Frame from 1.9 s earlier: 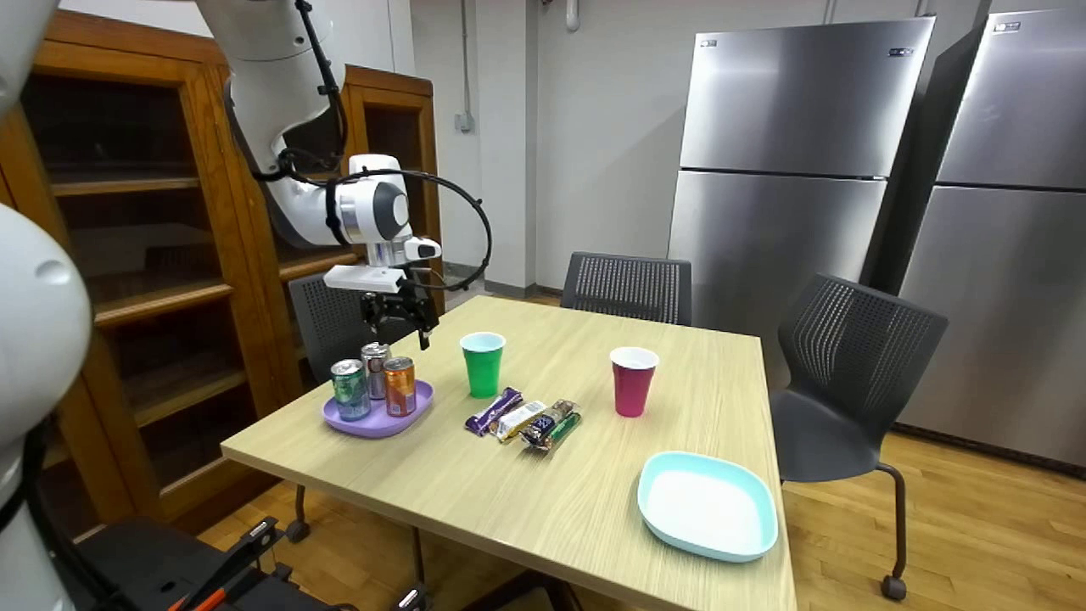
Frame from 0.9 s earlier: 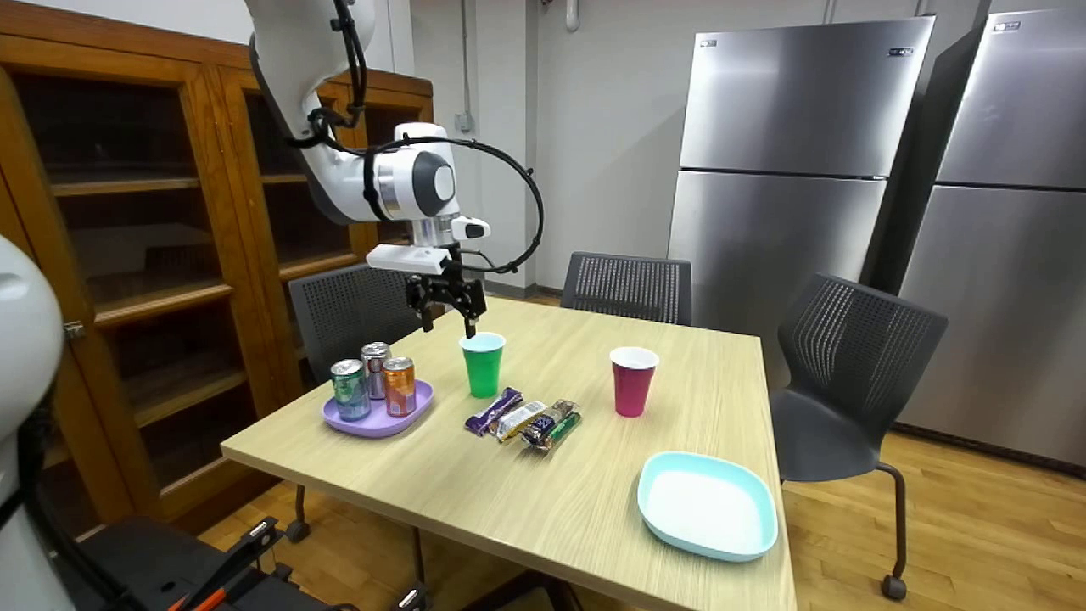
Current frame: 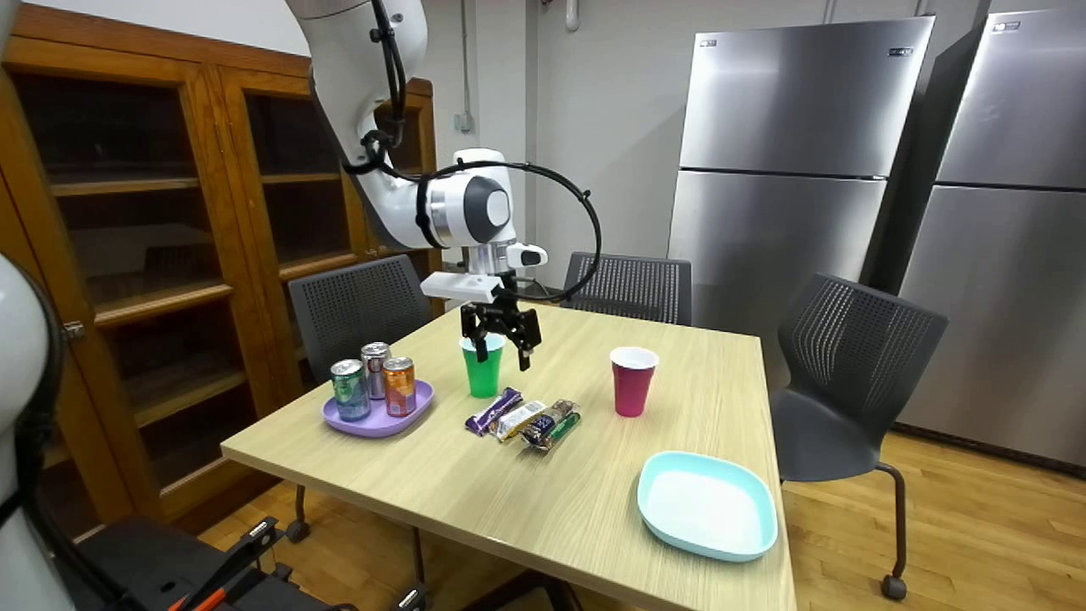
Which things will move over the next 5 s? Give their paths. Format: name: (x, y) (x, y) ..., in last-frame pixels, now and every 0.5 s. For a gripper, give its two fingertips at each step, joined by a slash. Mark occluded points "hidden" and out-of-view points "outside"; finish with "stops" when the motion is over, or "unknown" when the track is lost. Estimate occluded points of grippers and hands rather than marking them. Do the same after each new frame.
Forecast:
dark snack bar: (546, 423) (546, 423) (546, 423) (546, 423) (546, 423) (546, 423) (546, 423) (546, 423) (549, 419) (563, 407) (591, 389)
gripper: (525, 368)/(484, 362) (530, 371)/(489, 365) (538, 381)/(498, 374) (549, 390)/(510, 381) (560, 399)/(523, 390) (568, 413)/(533, 403) (572, 422)/(537, 411) (568, 424)/(544, 416) (561, 423)/(552, 420) (572, 408)/(563, 405) (603, 387)/(594, 384)

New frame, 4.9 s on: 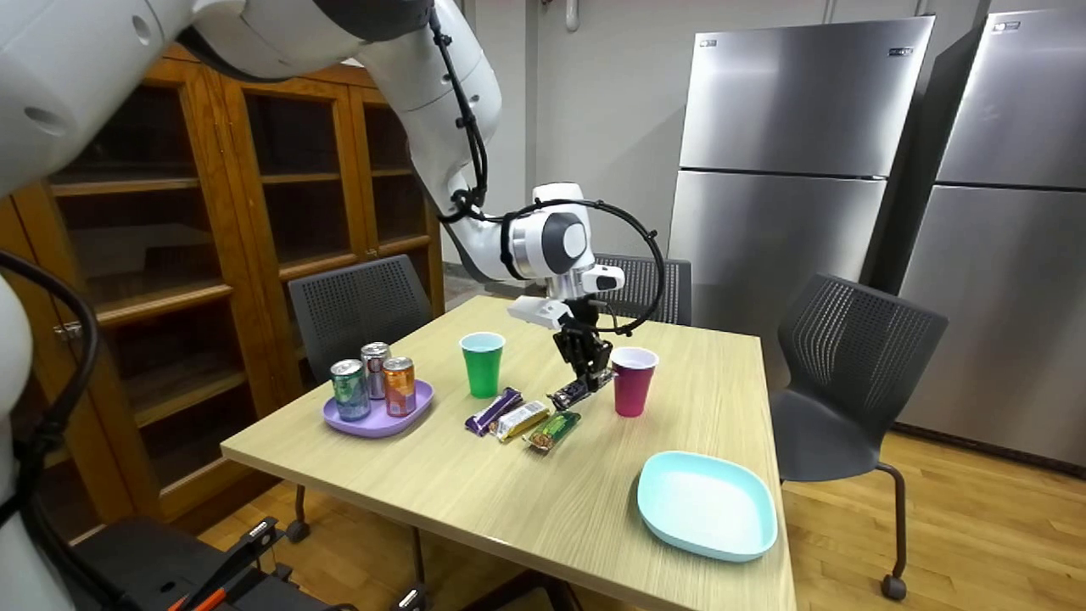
dark snack bar: (582, 387) (615, 396) (645, 411) (670, 436) (689, 467) (708, 497) (710, 509) (705, 519) stops
gripper: (594, 390)/(585, 387) (630, 393)/(621, 390) (657, 414)/(648, 409) (684, 445)/(677, 438) (712, 484)/(705, 476) (726, 515)/(720, 506) (719, 521)/(713, 512) (726, 505)/(709, 480) (699, 455)/(677, 432) (658, 433)/(631, 417) (618, 423)/(584, 411)

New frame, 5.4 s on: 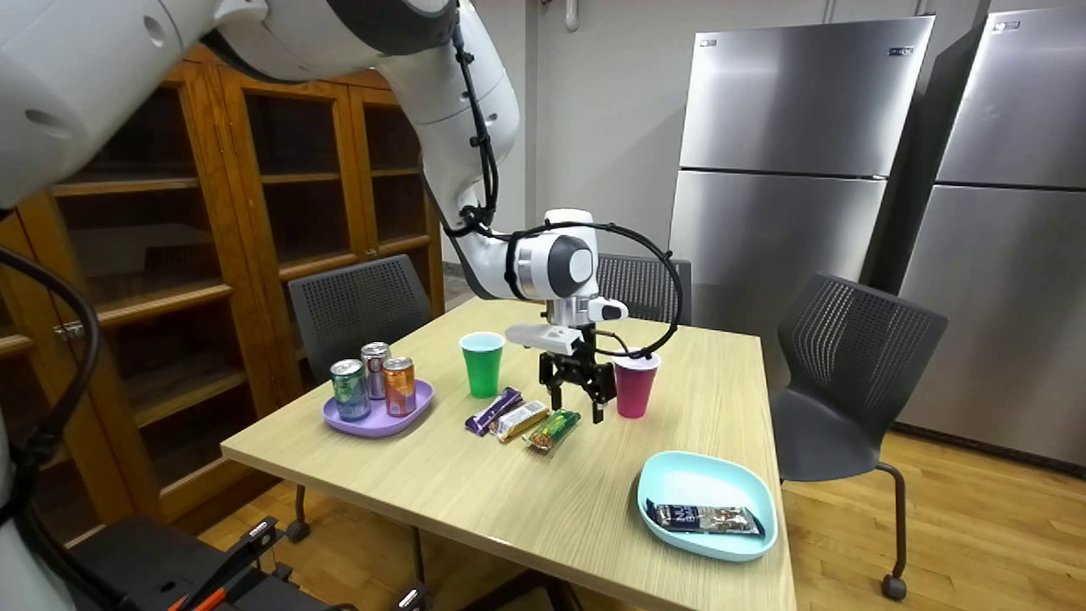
green snack bar: (553, 431) (553, 431) (553, 431) (552, 431) (552, 431) (555, 431) (559, 431) (566, 425) (585, 408) (612, 411) (648, 426)
gripper: (598, 422)/(559, 411) (594, 427)/(549, 416) (580, 430)/(535, 421) (573, 436)/(530, 425) (577, 437)/(537, 425) (580, 438)/(544, 427) (572, 436)/(556, 431) (577, 431)/(562, 427) (598, 411)/(582, 407) (625, 415)/(609, 409) (663, 434)/(648, 426)

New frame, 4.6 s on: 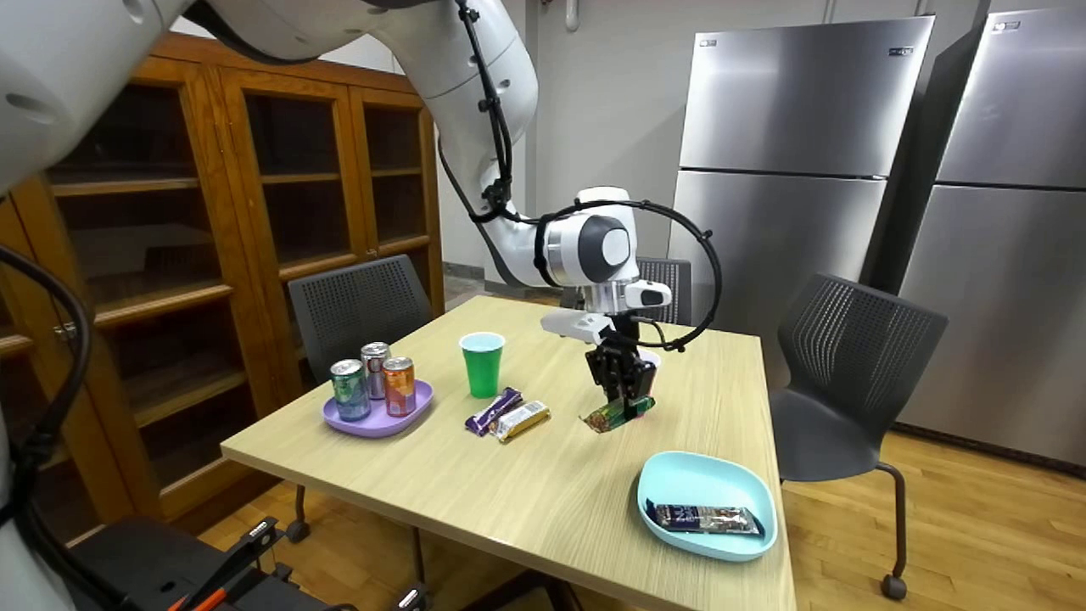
green snack bar: (618, 412) (656, 430) (675, 449) (693, 469) (697, 477) (702, 490) stops
gripper: (631, 418)/(616, 413) (671, 437)/(656, 429) (702, 462)/(689, 452) (708, 482)/(698, 470) (710, 490)/(701, 478) (715, 500)/(705, 484) (713, 480)/(692, 452) (673, 446)/(648, 421) (623, 434)/(594, 413) (578, 424)/(544, 408) (555, 417)/(518, 402)

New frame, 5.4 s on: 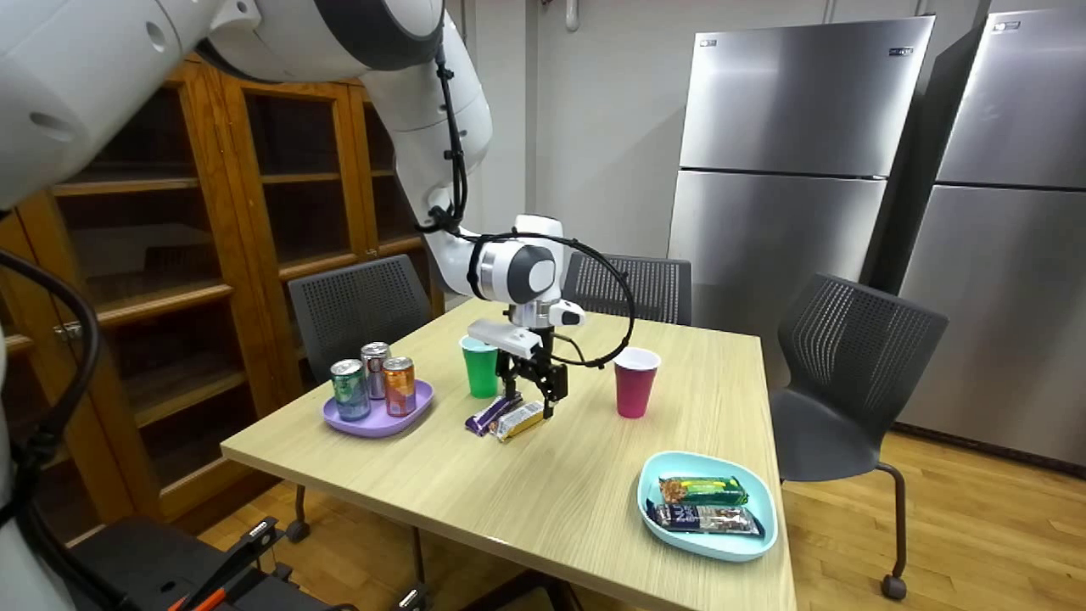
white and yellow snack bar: (521, 421) (521, 421) (521, 421) (524, 422) (535, 416) (564, 411) (608, 418) (644, 430) (669, 441) (684, 451) (690, 453)
gripper: (548, 417)/(511, 402) (545, 421)/(509, 407) (547, 425)/(510, 410) (538, 429)/(521, 422) (542, 425)/(526, 418) (577, 412)/(561, 405) (620, 422)/(604, 415) (660, 438)/(645, 428) (682, 458)/(670, 445) (695, 464)/(685, 451) (701, 467)/(691, 454)

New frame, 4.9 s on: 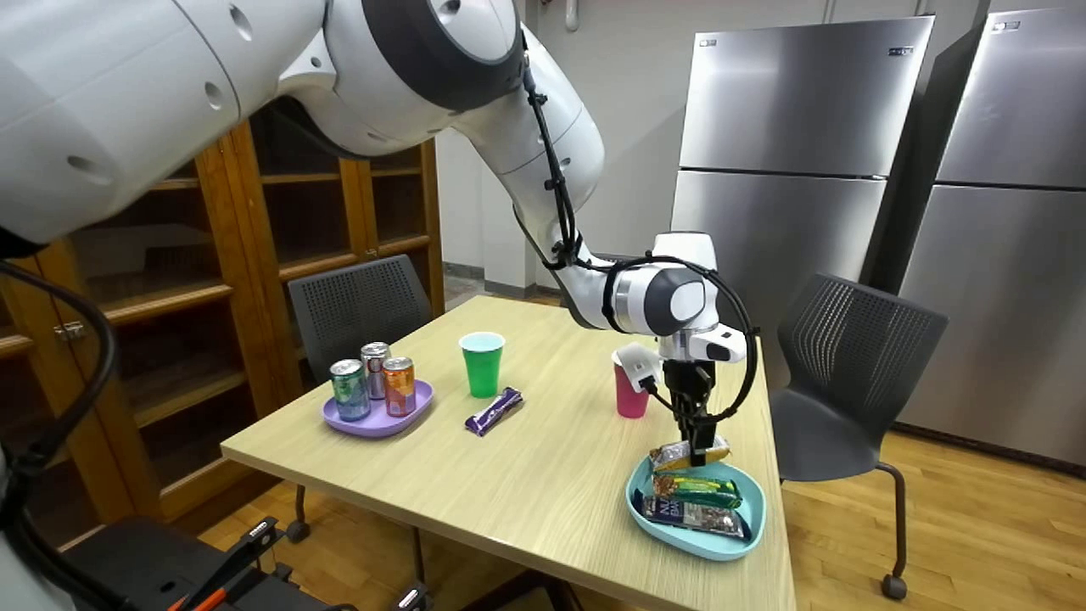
gripper: (700, 467)/(690, 455) (705, 467)/(696, 454) (706, 467)/(696, 454) (702, 464)/(694, 450) (695, 463)/(687, 448) (697, 478)/(690, 462) (697, 483)/(688, 463) (701, 477)/(686, 443) (671, 441)/(652, 414) (622, 428)/(598, 406) (579, 417)/(548, 401)

